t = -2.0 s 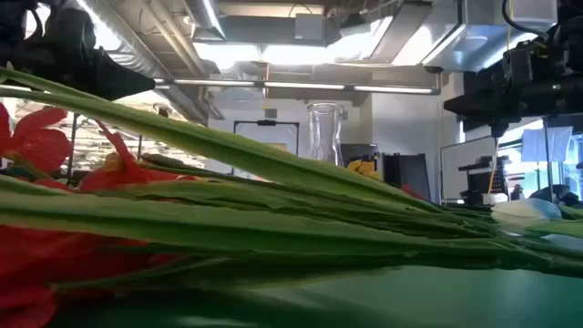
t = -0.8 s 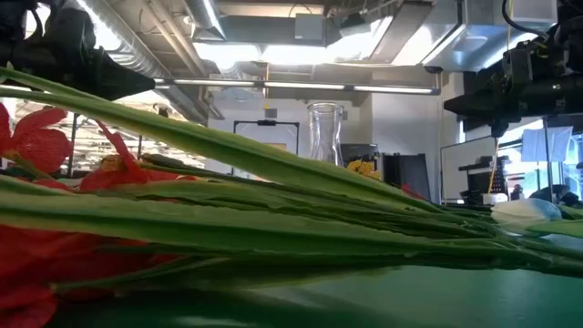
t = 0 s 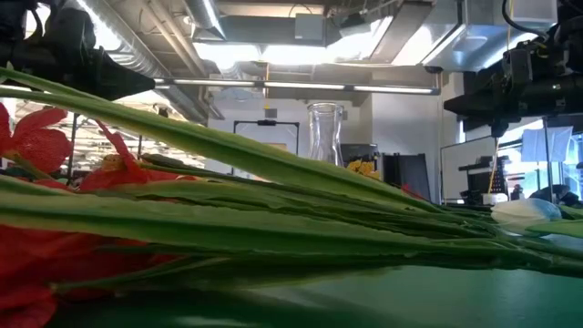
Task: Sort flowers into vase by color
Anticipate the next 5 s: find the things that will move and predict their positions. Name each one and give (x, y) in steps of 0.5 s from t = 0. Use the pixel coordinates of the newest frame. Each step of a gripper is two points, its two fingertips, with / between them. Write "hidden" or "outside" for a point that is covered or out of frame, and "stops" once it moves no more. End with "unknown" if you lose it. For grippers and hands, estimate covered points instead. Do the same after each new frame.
robot's right gripper: (444, 109)/(444, 109) (444, 109)/(444, 109) (444, 109)/(444, 109) (444, 109)/(444, 109) (444, 109)/(444, 109) (444, 108)/(444, 109) (444, 105)/(444, 106) (464, 15)/(464, 16) (422, 45)/(422, 46) (425, 97)/(425, 97) (428, 111)/(427, 113)

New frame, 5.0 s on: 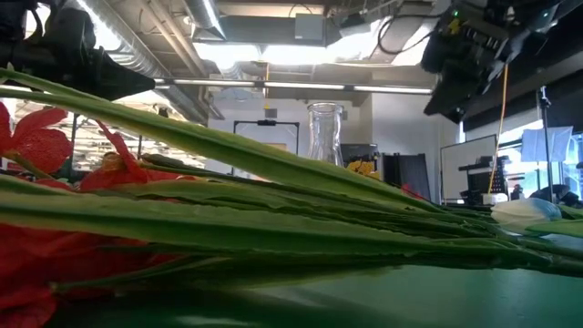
yellow flower bunch: (419, 196) (419, 196) (419, 196) (421, 195) (428, 194) (405, 117) hidden hidden (323, 5) (324, 15) (325, 36)
robot's right gripper: (428, 111)/(427, 113) (442, 159)/(430, 168) (459, 217)/(445, 214) (452, 226)/(444, 223) (460, 216)/(459, 215) (427, 141)/(427, 141) outside (327, 5)/(326, 7) (320, 13)/(320, 15) (317, 25)/(316, 32) (320, 42)/(317, 56)

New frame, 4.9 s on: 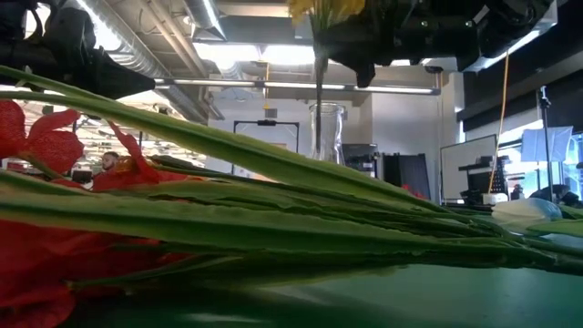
yellow flower bunch: (324, 29) (330, 64) (341, 61) (351, 59) stops
blue and white tulip: (545, 220) (545, 220) (545, 220) (545, 220) (545, 220) (545, 220) (545, 220) (545, 220) (543, 218) (524, 158) (556, 37)
robot's right gripper: (319, 39)/(317, 51) (333, 62)/(329, 85) (378, 44)/(368, 72) (444, 75)/(438, 104) (581, 117)/(579, 151) (576, 99)/(572, 137) outside outside outside outside outside

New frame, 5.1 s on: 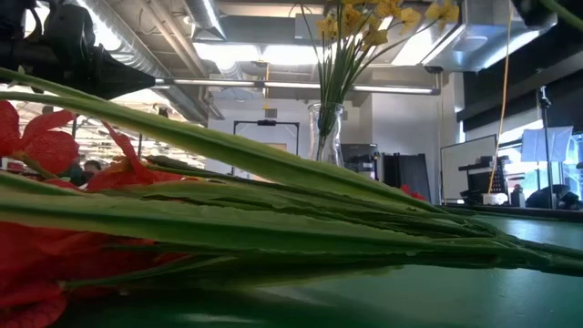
yellow flower bunch: (353, 58) (353, 58) (353, 58) (353, 58) (353, 58) (353, 58) (353, 58) (356, 58) (363, 58) stops
blue and white tulip: (565, 11) hidden hidden hidden (347, 20) (341, 25) (337, 32) (332, 42) (324, 54) (321, 60) (322, 62)
clear glass vase: (325, 157) (325, 157) (325, 157) (325, 157) (325, 157) (325, 157) (325, 157) (328, 157) (337, 157) stops
robot's right gripper: outside outside outside outside outside outside (326, 2)/(326, 3) (325, 14)/(325, 14) (327, 23)/(324, 36) outside/(345, 15) (387, 53)/(400, 62)

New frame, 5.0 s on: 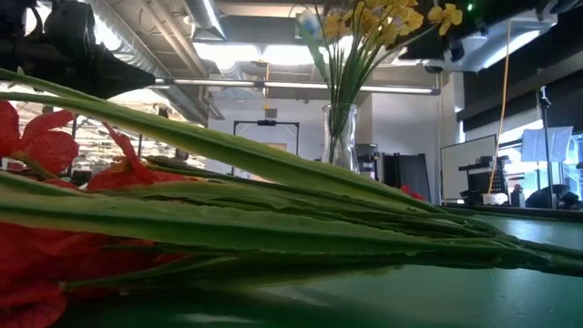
small red flower bunch: (435, 201) (435, 201) (435, 201) (435, 201) (434, 201) (432, 201) (431, 201) (430, 201) (416, 169) (369, 77) (335, 55)
robot's left gripper: (154, 78)/(154, 78) (161, 67)/(161, 67) (172, 89)/(174, 85) (172, 90)/(175, 81) (172, 90)/(176, 80) (173, 90)/(176, 78) (173, 90)/(176, 78) (172, 92)/(175, 81) (170, 97)/(173, 87) stops
robot's right gripper: (387, 53)/(400, 62) (412, 143)/(428, 146) (433, 186)/(446, 184) (449, 206)/(463, 205) (447, 207)/(457, 206) (437, 201)/(449, 203) (441, 212)/(454, 211) (443, 215)/(449, 215) (431, 196)/(431, 196) (367, 87)/(367, 87) (326, 76)/(326, 76)

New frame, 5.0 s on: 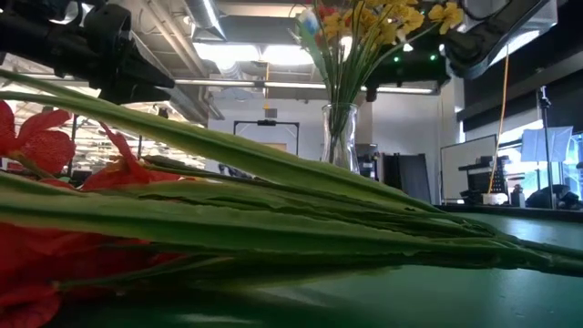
small red flower bunch: (335, 55) (319, 77) (319, 79) (307, 94) (296, 108) stops
yellow flower bunch: hidden hidden hidden hidden hidden hidden hidden (173, 178) (199, 89) hidden hidden
robot's left gripper: (170, 97)/(173, 86) (168, 102)/(171, 92) (166, 107)/(169, 98) (164, 110)/(167, 101) (162, 118)/(166, 111) (152, 160)/(155, 155) (120, 209)/(124, 208) (148, 188)/(149, 188) (189, 95)/(189, 95) outside outside
robot's right gripper: (326, 76)/(326, 76) (317, 101)/(317, 101) (318, 104)/(319, 105) (330, 105)/(333, 113) (365, 89)/(368, 100) (377, 77)/(380, 89) (373, 57)/(372, 72) (373, 57)/(371, 71) (373, 57)/(371, 71) (379, 43)/(379, 55) (380, 39)/(380, 52)

